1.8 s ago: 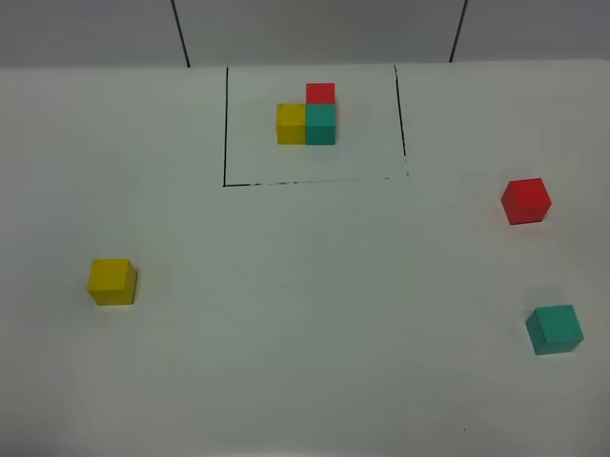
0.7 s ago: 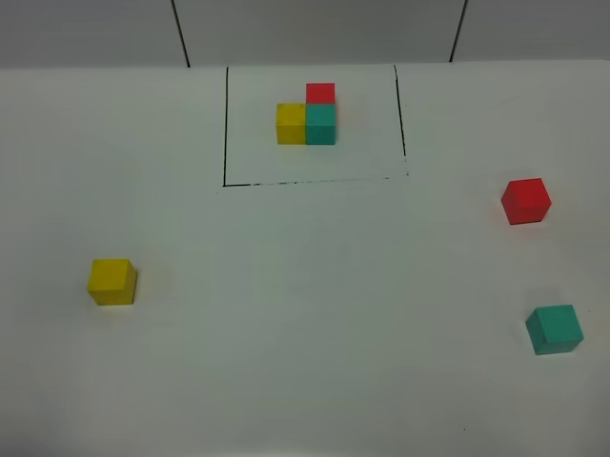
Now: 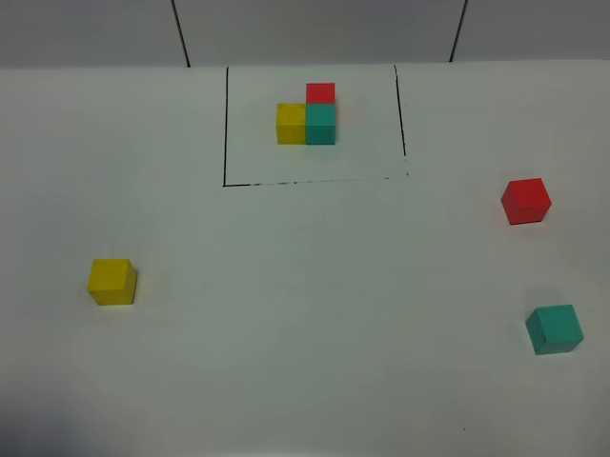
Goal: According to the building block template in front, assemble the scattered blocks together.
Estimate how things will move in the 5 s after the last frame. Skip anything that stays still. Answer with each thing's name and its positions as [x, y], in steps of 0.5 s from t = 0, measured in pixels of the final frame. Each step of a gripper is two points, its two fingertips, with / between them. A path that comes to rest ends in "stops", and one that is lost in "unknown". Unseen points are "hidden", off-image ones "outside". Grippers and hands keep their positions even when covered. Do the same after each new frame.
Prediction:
yellow cube: [112, 282] [112, 282] [112, 282] [112, 282] [112, 282] [112, 282] [143, 268] [191, 247] [239, 235] [288, 256] [336, 277]
left gripper: outside [0, 337]/[53, 315] [1, 296]/[87, 284] [19, 297]/[109, 286] [37, 299]/[129, 289] [55, 305]/[138, 297] [103, 285]/[166, 286] [170, 249]/[204, 264] [232, 227]/[245, 253] [282, 247]/[291, 275] [333, 267]/[337, 298]

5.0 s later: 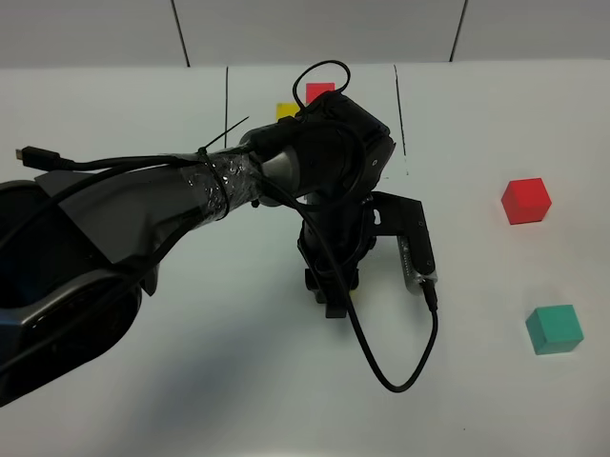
left gripper: [333, 267]/[337, 298] [335, 269]/[339, 301] [336, 271]/[340, 304] [335, 260]/[336, 314] [330, 247]/[325, 316] [334, 219]/[337, 286] [271, 160]/[298, 212] [138, 133]/[195, 165] [21, 169]/[98, 180] [1, 210]/[22, 199] outside

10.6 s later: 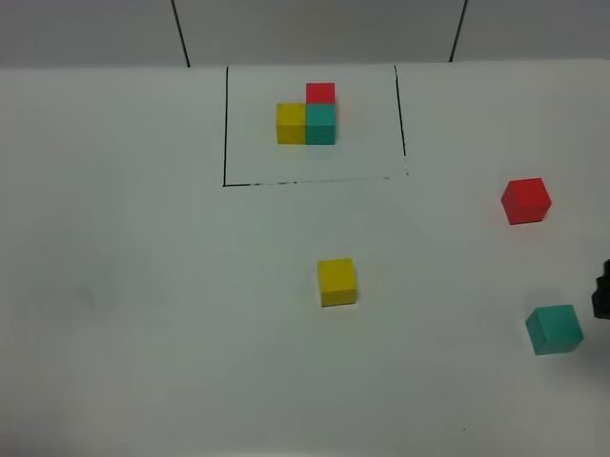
teal cube: [555, 329] [555, 329] [555, 329] [555, 329] [555, 329] [556, 329] [557, 329] [515, 292] [460, 262] [413, 271] [397, 272]
right gripper: [598, 316]/[608, 310] [552, 327]/[608, 320] [520, 341]/[606, 332] [517, 346]/[602, 338] [518, 350]/[597, 343] [524, 352]/[591, 346] [533, 354]/[583, 348] [506, 315]/[527, 296] [463, 284]/[462, 252] [419, 291]/[414, 260] [403, 294]/[399, 262]

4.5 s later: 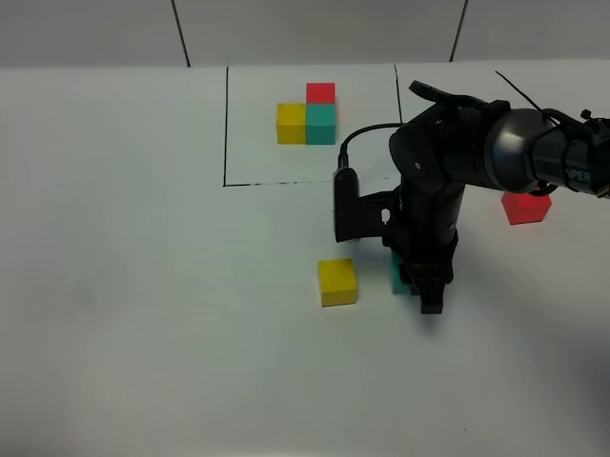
teal cube: [412, 271] [396, 272] [392, 275] [381, 278] [374, 279] stops
right gripper: [417, 291]/[413, 260] [402, 294]/[398, 262] [398, 298]/[394, 265] [387, 301]/[383, 267] [381, 302]/[376, 268] [379, 303]/[375, 268] [379, 303]/[375, 268] [378, 303]/[375, 268] [380, 311]/[375, 256] [388, 303]/[386, 235] [425, 237]/[461, 191]

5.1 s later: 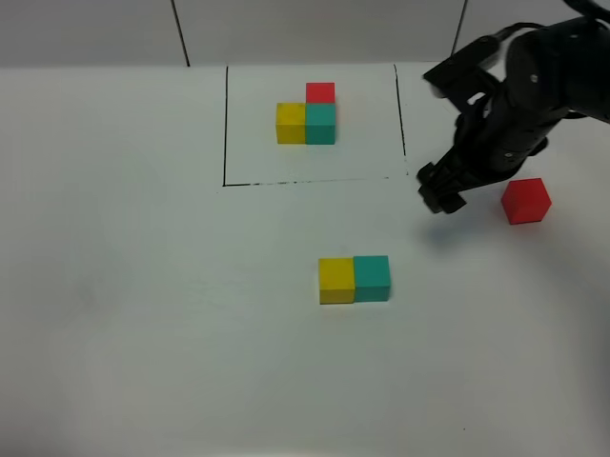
red cube: [526, 201] [526, 201] [526, 201] [526, 201] [526, 201] [507, 199] [464, 195] [407, 202] [379, 223] [376, 238] [372, 244]
right gripper: [439, 211]/[495, 176] [525, 176]/[600, 161] [506, 186]/[578, 169] [500, 197]/[570, 180] [499, 205]/[561, 191] [483, 204]/[534, 194] [441, 197]/[488, 192] [385, 203]/[429, 199] [357, 223]/[400, 220] [354, 238]/[397, 235] [350, 245]/[394, 241]

